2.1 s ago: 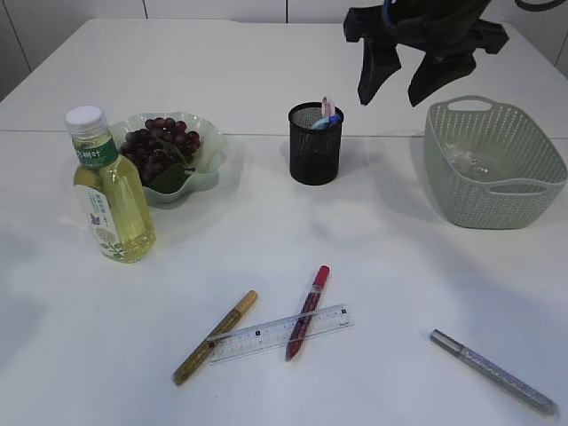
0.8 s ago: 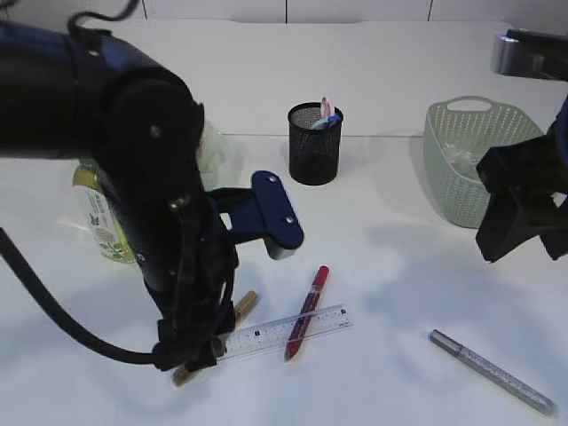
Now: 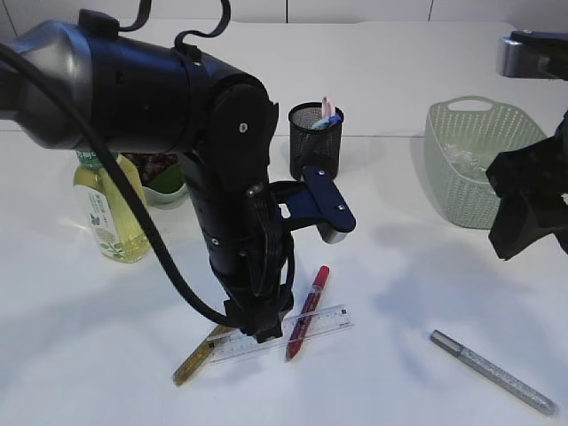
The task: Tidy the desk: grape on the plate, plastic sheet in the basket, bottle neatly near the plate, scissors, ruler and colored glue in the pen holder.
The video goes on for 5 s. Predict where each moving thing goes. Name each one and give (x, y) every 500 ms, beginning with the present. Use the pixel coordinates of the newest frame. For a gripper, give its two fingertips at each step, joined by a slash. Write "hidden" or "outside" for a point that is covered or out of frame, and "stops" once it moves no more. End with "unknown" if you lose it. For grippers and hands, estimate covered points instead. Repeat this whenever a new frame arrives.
robot's left gripper: (254, 293)/(265, 333) (255, 296)/(269, 349) (266, 300)/(278, 351) (270, 308)/(282, 358) (262, 305)/(273, 354) (262, 308)/(273, 354) (265, 310)/(275, 356) (266, 311)/(277, 355) (269, 320)/(274, 345) (266, 323)/(271, 346) (264, 329)/(270, 352)

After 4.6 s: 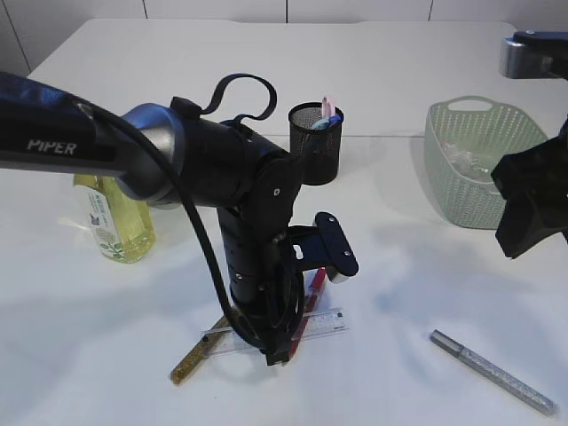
clear plastic ruler: (274, 333) (271, 337) (272, 336) (277, 320) (280, 280) (286, 234) (291, 191) (295, 128) (314, 62) (312, 55) (311, 55)
robot's left gripper: (265, 325)/(270, 347) (263, 330)/(269, 352) (264, 328)/(270, 350) (258, 326)/(268, 348) (266, 283)/(285, 295) (283, 231)/(303, 237) (285, 200)/(306, 205) (288, 141)/(307, 147) (306, 64)/(327, 68) (305, 57)/(325, 60) (307, 50)/(327, 53)
robot's right gripper: (509, 246)/(564, 237) (509, 246)/(564, 237) (509, 246)/(564, 237) (511, 245)/(566, 237) (511, 245)/(566, 237) (511, 245)/(566, 237) (511, 245)/(566, 237) (524, 242)/outside (539, 237)/outside (551, 232)/outside (552, 232)/outside

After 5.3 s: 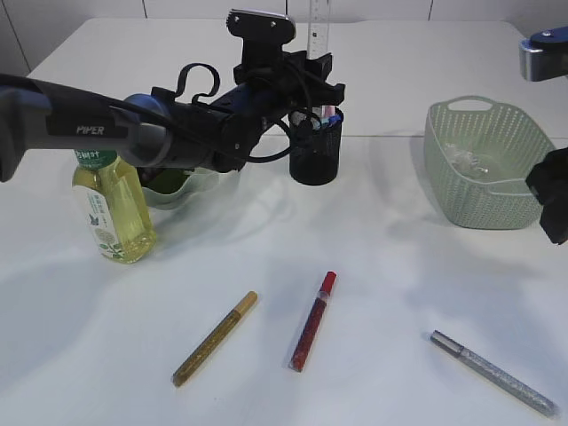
clear plastic ruler: (316, 60) (310, 68) (311, 71) (311, 74) (311, 75) (308, 71) (306, 72) (307, 74) (309, 73) stops
robot's left gripper: (313, 59)/(332, 62) (307, 68)/(325, 71) (308, 73)/(326, 76) (308, 73)/(326, 77) (308, 72)/(326, 77) (303, 70)/(321, 75) (301, 69)/(319, 74) (303, 71)/(320, 76) (305, 69)/(323, 74) stops

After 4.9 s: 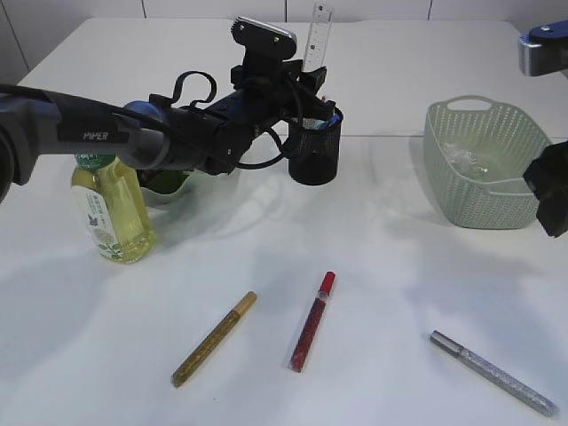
clear plastic ruler: (311, 73) (311, 73) (311, 73) (313, 109) (314, 125) stops
robot's left gripper: (308, 69)/(325, 76) (307, 70)/(326, 76) (307, 70)/(326, 76) (307, 69)/(327, 76) (307, 69)/(327, 76) (300, 78)/(320, 84) (291, 54)/(312, 59) (255, 62)/(278, 66) (200, 115)/(222, 121) (197, 138)/(219, 144) (194, 187)/(217, 194)
robot's right gripper: (552, 224)/outside (551, 223)/outside (551, 223)/outside (551, 223)/outside (551, 223)/outside (551, 223)/outside (554, 226)/outside (552, 228)/outside (527, 241)/outside (491, 287)/(533, 268) (486, 341)/(517, 313)

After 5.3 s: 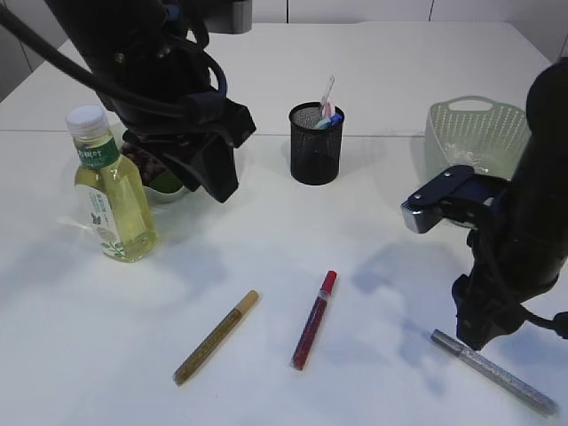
silver glitter glue pen: (493, 373) (493, 373) (493, 373) (493, 373) (493, 373) (490, 375) (483, 379) (476, 379) (449, 300) (423, 221) (397, 142)
robot's left gripper: (202, 183)/(226, 192) (201, 183)/(224, 192) (198, 182)/(220, 191) (196, 181)/(218, 190) (195, 180)/(217, 189) (194, 180)/(216, 189) (189, 178)/(210, 187) stops
robot's right gripper: (471, 340)/(494, 307) (470, 366)/(487, 332) (461, 361)/(475, 332) (451, 357)/(466, 330) (454, 366)/(469, 339) (454, 372)/(468, 345) (462, 366)/(466, 357) (447, 366)/(453, 362) (443, 370)/(450, 367) (421, 267)/(428, 265) (385, 121)/(392, 119)

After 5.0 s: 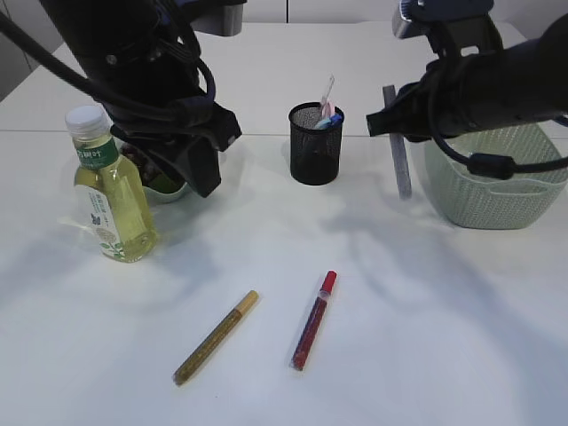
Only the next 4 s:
silver glitter glue pen: (397, 142) (356, 60) (320, 49) (307, 63) (306, 79) (312, 133) stops
robot's left gripper: (188, 177)/(209, 187) (187, 177)/(208, 187) (187, 177)/(208, 186) (186, 177)/(207, 186) (182, 174)/(202, 184) (177, 171)/(196, 182) (176, 171)/(196, 182) (173, 165)/(194, 174) (126, 90)/(152, 97)
robot's right gripper: (385, 121)/(392, 119) (348, 38)/(355, 36) (313, 31)/(319, 29) (300, 39)/(306, 37) (298, 53)/(306, 51) (290, 64)/(312, 60) (287, 33)/(312, 31) (310, 114)/(338, 116) (314, 128)/(342, 132)

